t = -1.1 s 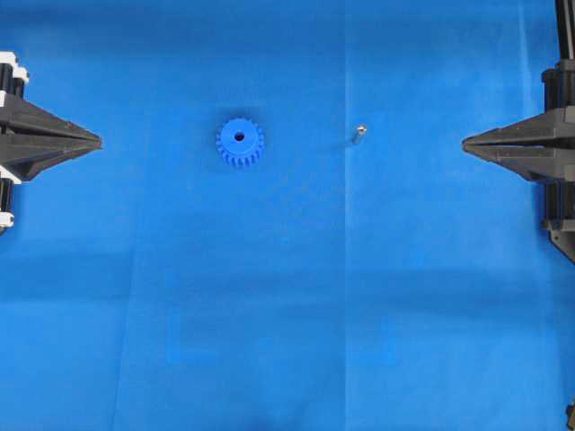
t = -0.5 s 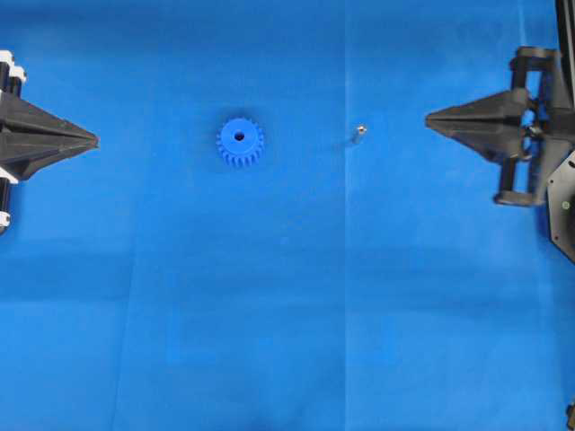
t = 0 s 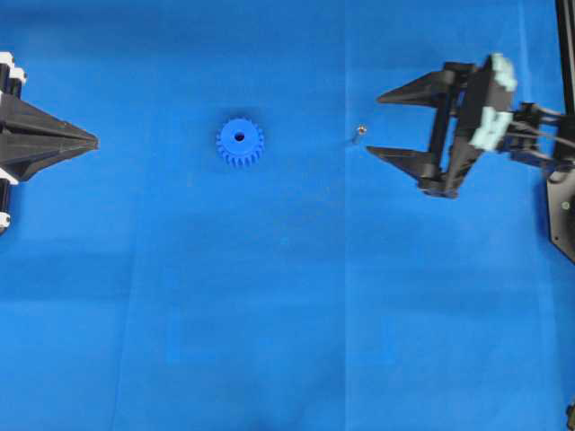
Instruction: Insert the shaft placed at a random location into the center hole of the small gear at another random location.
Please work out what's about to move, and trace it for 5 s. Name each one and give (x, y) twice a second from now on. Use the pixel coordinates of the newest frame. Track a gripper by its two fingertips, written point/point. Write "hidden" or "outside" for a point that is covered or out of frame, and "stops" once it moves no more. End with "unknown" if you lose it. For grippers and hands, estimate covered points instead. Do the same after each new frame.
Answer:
small metal shaft: (359, 134) (359, 134) (359, 133) (362, 130) (366, 125) (336, 122) (273, 120) (237, 120) (237, 128) (238, 131) (239, 134)
robot's right gripper: (364, 145)/(378, 98) (348, 142)/(365, 101) (352, 131)/(359, 115) (354, 127)/(355, 123) (360, 117)/(362, 112) (333, 114)/(335, 109) (253, 114)/(254, 109) (223, 113)/(224, 107) (224, 125)/(225, 120) (224, 129)/(226, 124) (226, 131)/(227, 127)

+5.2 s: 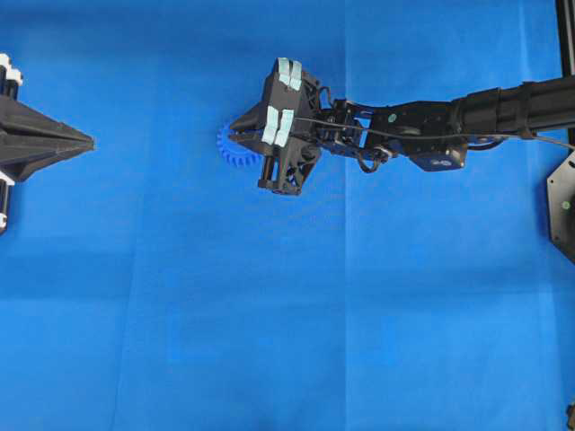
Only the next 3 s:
robot's right gripper: (226, 132)/(228, 127) (227, 133)/(228, 128) (219, 152)/(233, 111) (212, 141)/(226, 97) (210, 132)/(224, 85) (251, 147)/(263, 98) (291, 151)/(302, 101)

